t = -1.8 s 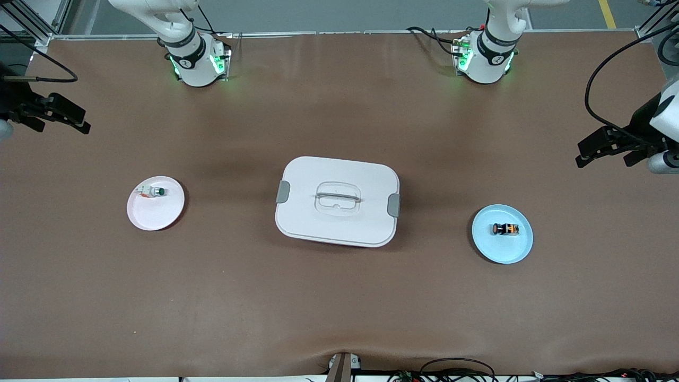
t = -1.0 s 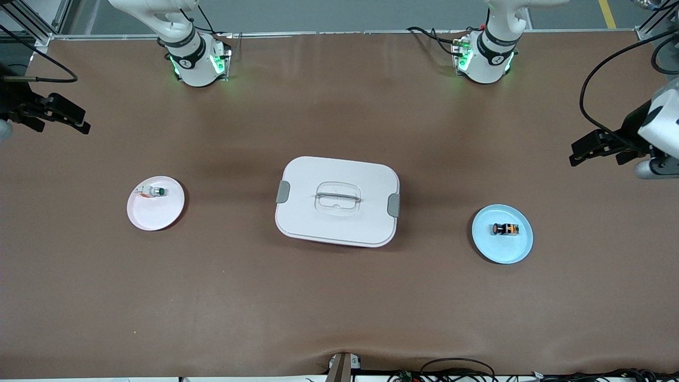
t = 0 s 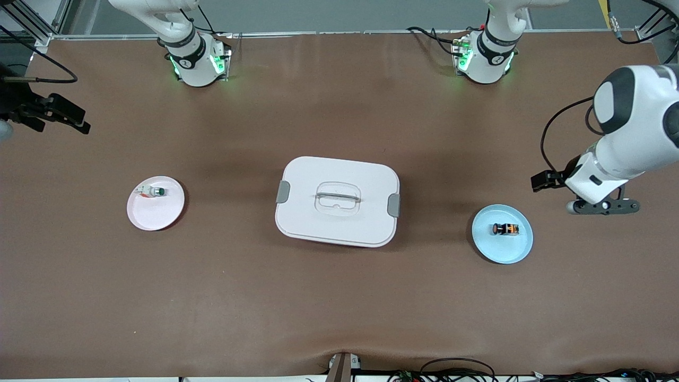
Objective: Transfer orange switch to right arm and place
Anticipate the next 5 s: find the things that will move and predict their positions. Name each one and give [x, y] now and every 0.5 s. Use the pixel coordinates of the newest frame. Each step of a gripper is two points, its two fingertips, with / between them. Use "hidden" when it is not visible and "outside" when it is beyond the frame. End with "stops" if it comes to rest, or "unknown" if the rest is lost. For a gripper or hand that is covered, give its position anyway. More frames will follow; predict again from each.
robot's left gripper: [536, 188]/[572, 187] [522, 203]/[555, 205] [512, 210]/[543, 214] [501, 218]/[531, 222] [493, 225]/[522, 229] [490, 229]/[518, 233] [490, 229]/[518, 233] [491, 229]/[519, 233] [494, 230]/[515, 233] [495, 231]/[516, 234] [506, 216]/[528, 218]

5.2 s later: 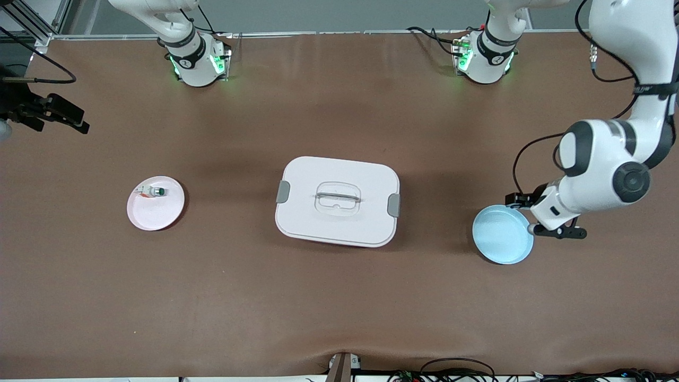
orange and black switch: hidden [507, 166] [481, 154] [434, 134] [380, 115] [333, 99] [288, 117] [275, 127] stops
robot's left gripper: [508, 205]/[531, 207] [498, 175]/[522, 172] [467, 165]/[488, 154] [419, 155]/[435, 137] [366, 137]/[376, 111] [323, 126]/[329, 98] [281, 145]/[285, 117] [268, 154]/[270, 128] stops
robot's right gripper: [44, 128]/[86, 130] [44, 128]/[86, 130] [38, 127]/[80, 130] [49, 139]/[88, 143] [61, 149]/[98, 153] [75, 159]/[111, 163] [98, 163]/[129, 166] [153, 163]/[177, 157] [184, 162]/[206, 151] [205, 145]/[229, 132] [232, 138]/[259, 124]

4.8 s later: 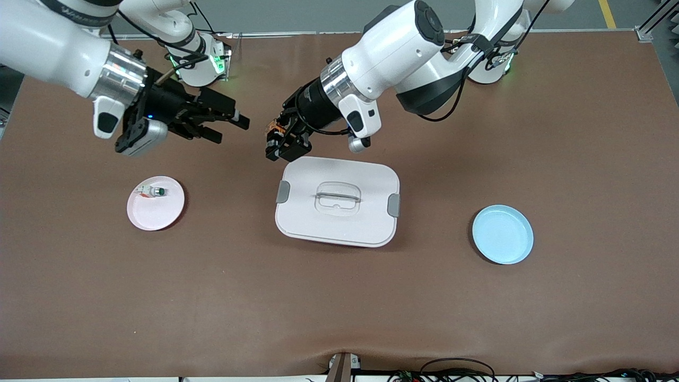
orange and black switch: [276, 131] [278, 133] [278, 134] [278, 135] [278, 135] [278, 135] [278, 135] [278, 136] [278, 137] [278, 139] [276, 153]
robot's right gripper: [223, 139]/[249, 126] [240, 136]/[266, 123] [252, 133]/[279, 120] [260, 136]/[288, 123] [259, 138]/[286, 126] [258, 140]/[286, 128] [262, 142]/[285, 131] [264, 142]/[286, 132] [272, 141]/[287, 133] [274, 140]/[286, 133] [273, 145]/[285, 139]

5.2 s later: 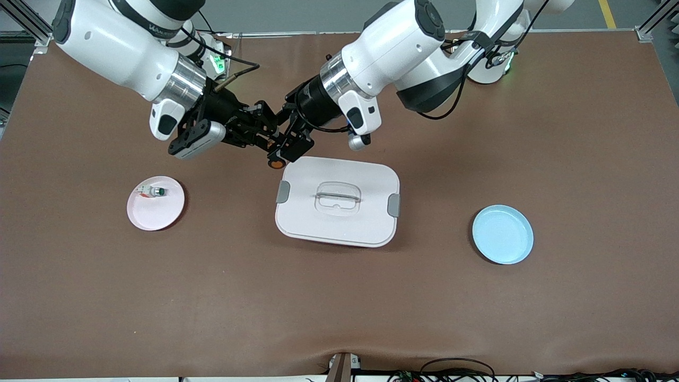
orange and black switch: [276, 159] [270, 165] [236, 171] [195, 178] [175, 182] [154, 189] [149, 194] [151, 200] [153, 205] [154, 208] [156, 210]
robot's left gripper: [271, 158]/[274, 124] [279, 167]/[281, 132] [310, 191]/[311, 158] [362, 203]/[366, 173] [434, 210]/[444, 187] [488, 204]/[510, 190] [521, 196]/[554, 192] [576, 183]/[616, 180] [606, 180]/[647, 176] [602, 180]/[644, 176] [591, 181]/[634, 176]
robot's right gripper: [273, 148]/[285, 142] [262, 156]/[275, 147] [225, 167]/[237, 157] [183, 178]/[194, 166] [161, 186]/[170, 173] [142, 195]/[148, 182] [136, 200]/[141, 188] [140, 207]/[145, 196] [143, 211]/[148, 199] [145, 214]/[150, 203] [145, 216]/[150, 205]

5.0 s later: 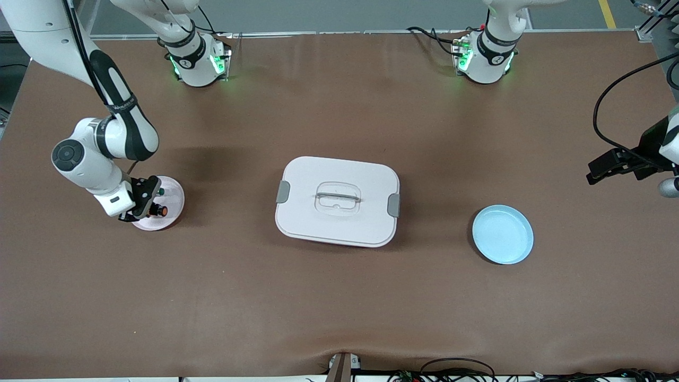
robot's left gripper: [591, 181]/[634, 177] [594, 180]/[638, 175] [592, 170]/[636, 165] [584, 154]/[627, 149] [570, 157]/[613, 154] [572, 156]/[616, 156] [570, 151]/[614, 150] [555, 143]/[598, 141] [550, 135]/[593, 133] [559, 134]/[602, 133] [561, 135]/[604, 134]
robot's right gripper: [145, 216]/[150, 205] [146, 215]/[152, 205] [148, 215]/[152, 204] [148, 215]/[153, 204] [146, 218]/[153, 202] [138, 223]/[149, 197] [131, 213]/[147, 189] [116, 194]/[141, 176] [116, 180]/[147, 170] [100, 161]/[133, 155] [78, 154]/[114, 153]

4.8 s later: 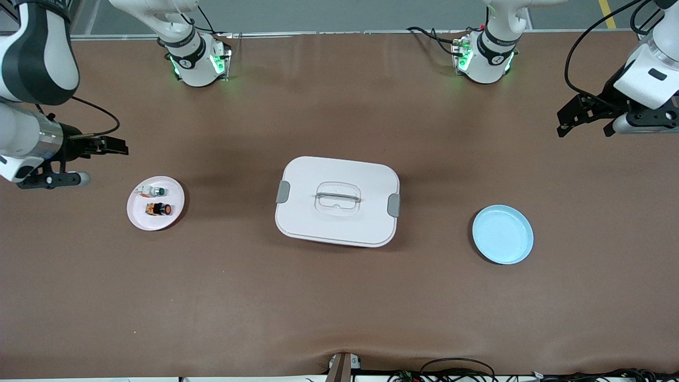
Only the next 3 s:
robot's right gripper: [91, 154]/[126, 151] [70, 150]/[107, 152] [69, 148]/[107, 149] [76, 149]/[115, 149] [77, 148]/[115, 151] [65, 143]/[103, 147] [61, 143]/[99, 147]

